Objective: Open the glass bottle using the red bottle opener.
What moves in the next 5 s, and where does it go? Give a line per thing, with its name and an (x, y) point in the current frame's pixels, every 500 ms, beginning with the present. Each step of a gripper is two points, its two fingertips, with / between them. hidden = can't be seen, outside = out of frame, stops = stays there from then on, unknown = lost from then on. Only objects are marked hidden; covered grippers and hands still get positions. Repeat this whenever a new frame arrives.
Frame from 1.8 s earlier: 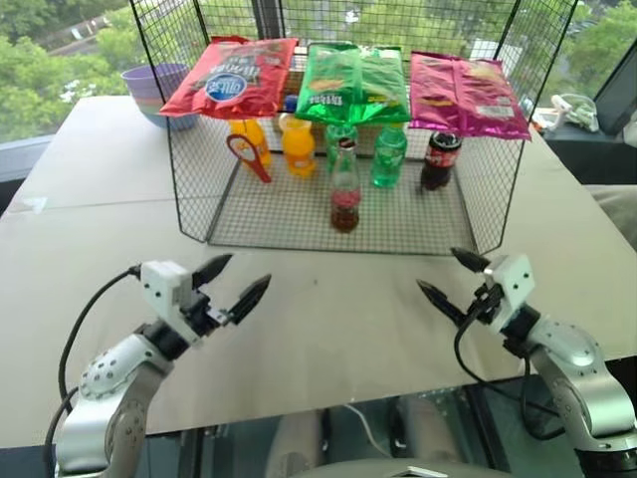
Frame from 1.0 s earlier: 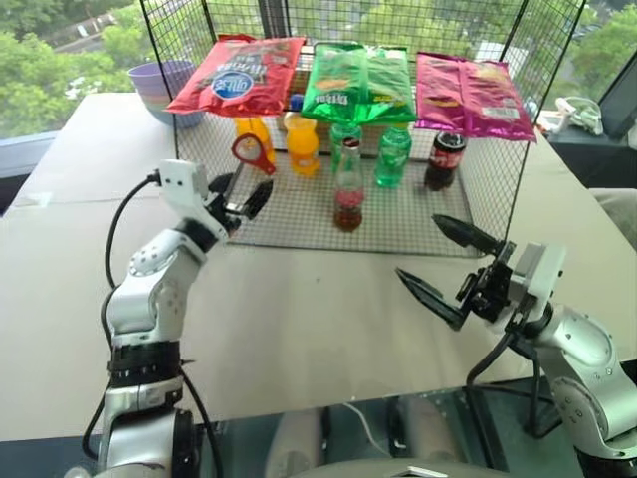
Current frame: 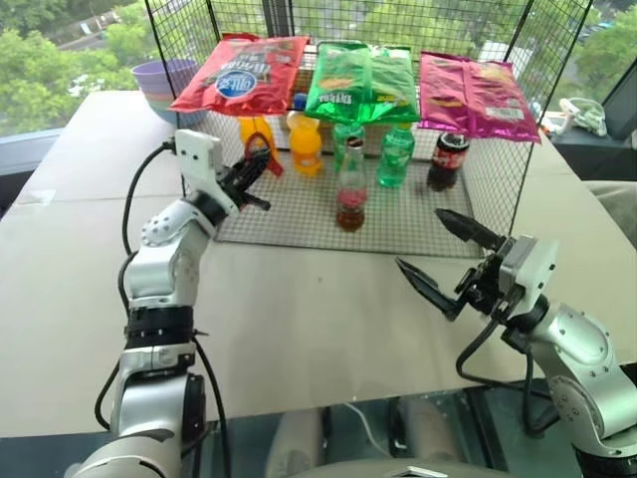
red bottle opener: (263, 153) (284, 178) (307, 206) (330, 233) (333, 243) (332, 250) (331, 253) (331, 251) (331, 249) (332, 249) (360, 232)
left gripper: (265, 148)/(270, 152) (285, 174)/(290, 179) (307, 202)/(312, 207) (329, 229)/(334, 235) (336, 238)/(341, 244) (336, 246)/(341, 251) (336, 249)/(341, 254) (337, 247)/(342, 252) (337, 245)/(342, 250) (337, 241)/(343, 248) (319, 208)/(339, 227)
right gripper: (436, 209)/(395, 257) (410, 220)/(376, 261) (379, 232)/(354, 264) (348, 244)/(331, 268) (346, 249)/(331, 274) (343, 253)/(329, 277) (341, 255)/(328, 277) (340, 256)/(327, 279) (339, 261)/(326, 281) (333, 266)/(327, 275) (358, 247)/(351, 254)

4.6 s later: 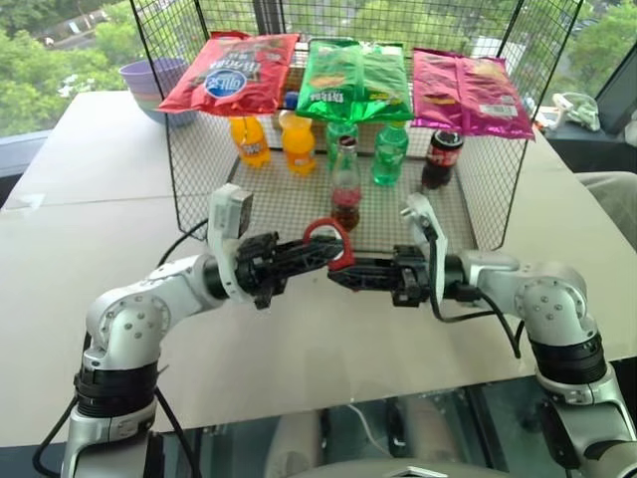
red bottle opener: (332, 249) (367, 228) (388, 227) (396, 230) (398, 228) (411, 235) (418, 243) (420, 245) (407, 229) (390, 210) (372, 208)
glass cola bottle: (345, 187) (349, 187) (351, 187) (352, 187) (354, 190) (346, 223) (341, 253) (341, 255) (341, 253) stops
red bottle cap: (347, 140) (352, 141) (354, 141) (356, 141) (356, 144) (346, 178) (342, 214) (342, 217) (342, 214) (342, 210) (342, 209)
left gripper: (336, 238)/(343, 246) (314, 201)/(338, 222) (322, 182)/(350, 210) (344, 174)/(371, 201) (354, 176)/(379, 197) (347, 208)/(371, 231) (341, 228)/(368, 261) (339, 221)/(366, 258) (341, 222)/(365, 255) (343, 225)/(364, 253) (344, 227)/(364, 253)
right gripper: (333, 266)/(327, 275) (364, 242)/(357, 249) (382, 240)/(375, 246) (390, 243)/(383, 249) (392, 240)/(385, 246) (405, 247)/(398, 252) (412, 255)/(405, 260) (414, 255)/(407, 260) (405, 234)/(399, 240) (394, 208)/(389, 216) (378, 199)/(374, 210)

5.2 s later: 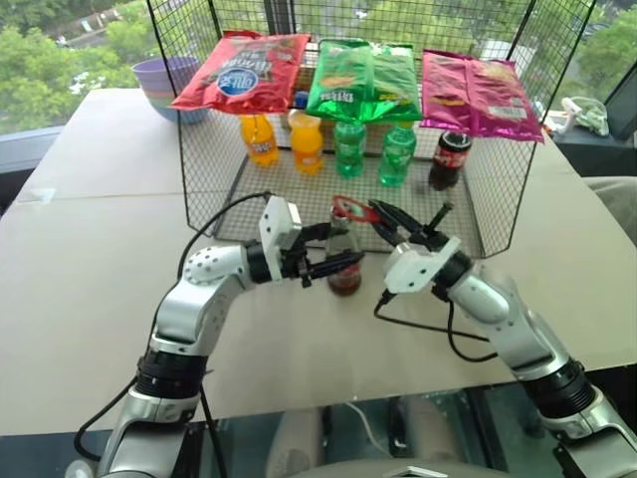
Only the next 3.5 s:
red bottle opener: (364, 211) (367, 213) (361, 211) (368, 208) (361, 204) (390, 200) (413, 260) (413, 281)
red bottle cap: (342, 209) (344, 209) (343, 207) (349, 209) (349, 207) hidden hidden (296, 219)
right gripper: (370, 200)/(367, 212) (375, 201)/(372, 213) (369, 198)/(365, 211) (375, 191)/(374, 200) (366, 185)/(366, 194) (395, 195)/(390, 204) (419, 265)/(408, 272) (426, 279)/(411, 289)

